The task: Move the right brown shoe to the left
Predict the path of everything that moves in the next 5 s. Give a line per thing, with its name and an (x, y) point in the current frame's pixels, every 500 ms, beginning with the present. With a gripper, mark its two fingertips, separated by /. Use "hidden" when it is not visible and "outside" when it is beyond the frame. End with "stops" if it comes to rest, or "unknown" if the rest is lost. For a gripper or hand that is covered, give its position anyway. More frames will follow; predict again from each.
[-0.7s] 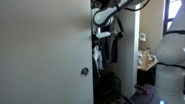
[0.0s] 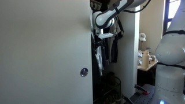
gripper: (102, 51)/(96, 53) (110, 52)/(105, 54) (114, 55)/(109, 56) (115, 62)/(110, 63) (114, 62)/(110, 63) (114, 66)/(109, 67) (113, 70)/(109, 72) (111, 73)/(107, 74) (112, 77)/(109, 79) (110, 78)/(109, 78) (110, 78)/(110, 78)

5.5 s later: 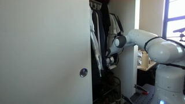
brown shoe: (110, 79) (108, 77) (105, 76) (102, 75) (99, 75) (97, 77) (94, 80) (93, 86) (93, 88) hidden hidden
gripper: (109, 77)/(109, 77) (107, 76)/(107, 76) (105, 72)/(105, 72) (101, 68)/(101, 68) (97, 69)/(97, 69) (94, 71)/(94, 71) (93, 78)/(93, 78) (90, 84)/(90, 84) (89, 85)/(89, 85) (89, 87)/(89, 89) (91, 86)/(89, 90)

